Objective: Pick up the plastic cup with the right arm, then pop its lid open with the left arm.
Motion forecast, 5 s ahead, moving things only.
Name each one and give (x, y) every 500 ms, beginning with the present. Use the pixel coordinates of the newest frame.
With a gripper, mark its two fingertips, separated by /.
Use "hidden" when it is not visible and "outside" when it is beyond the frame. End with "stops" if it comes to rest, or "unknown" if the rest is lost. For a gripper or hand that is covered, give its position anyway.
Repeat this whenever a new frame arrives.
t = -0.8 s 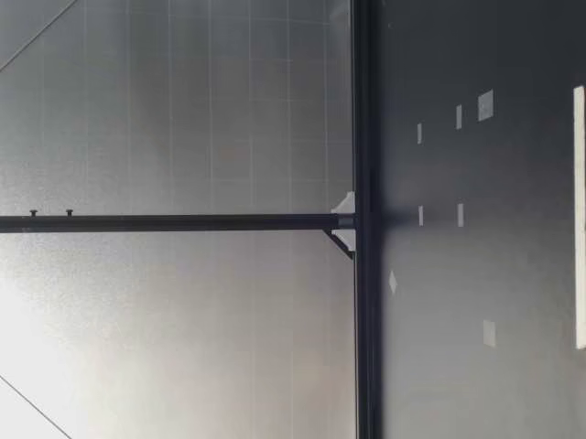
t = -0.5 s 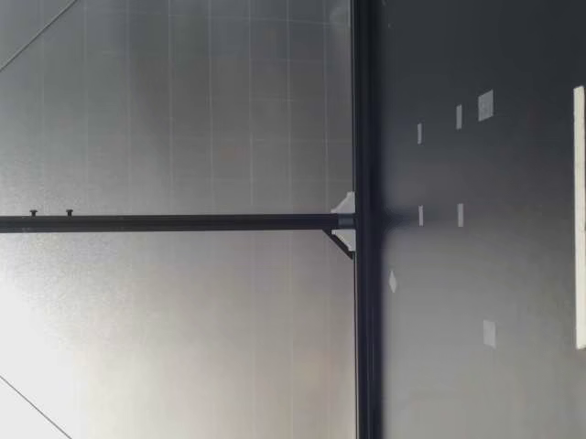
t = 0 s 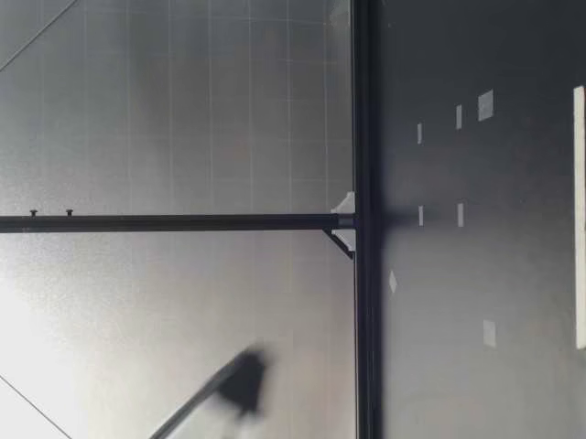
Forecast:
clear plastic cup: hidden hidden hidden hidden hidden hidden hidden hidden hidden (381, 9) (338, 45)
clear plastic lid: hidden hidden hidden hidden hidden hidden hidden hidden hidden (357, 10) (308, 51)
left gripper: outside (531, 159)/(505, 163) (559, 137)/(541, 149) (584, 114)/(577, 135) outside outside outside outside outside (341, 156)/(422, 158) (207, 131)/(367, 127)

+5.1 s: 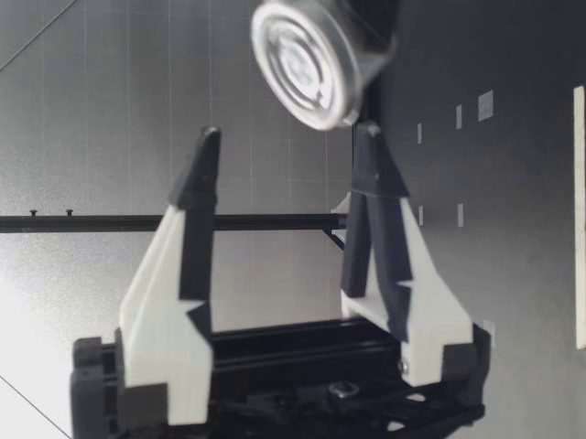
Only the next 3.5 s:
clear plastic cup: (331, 57) (417, 75) (471, 59) (385, 45) (300, 30) (214, 16) stops
clear plastic lid: (300, 64) (380, 79) hidden hidden hidden hidden hidden hidden
left gripper: (211, 130)/(370, 126) (240, 134)/(400, 135) (223, 151)/(371, 145) (250, 168)/(342, 158) (277, 186)/(313, 172) (305, 203)/(285, 186) stops
right gripper: (378, 46)/(341, 66) (463, 91)/(432, 112) (525, 62)/(478, 102) (428, 48)/(400, 89) (332, 35)/(322, 76) (235, 21)/(244, 63) stops

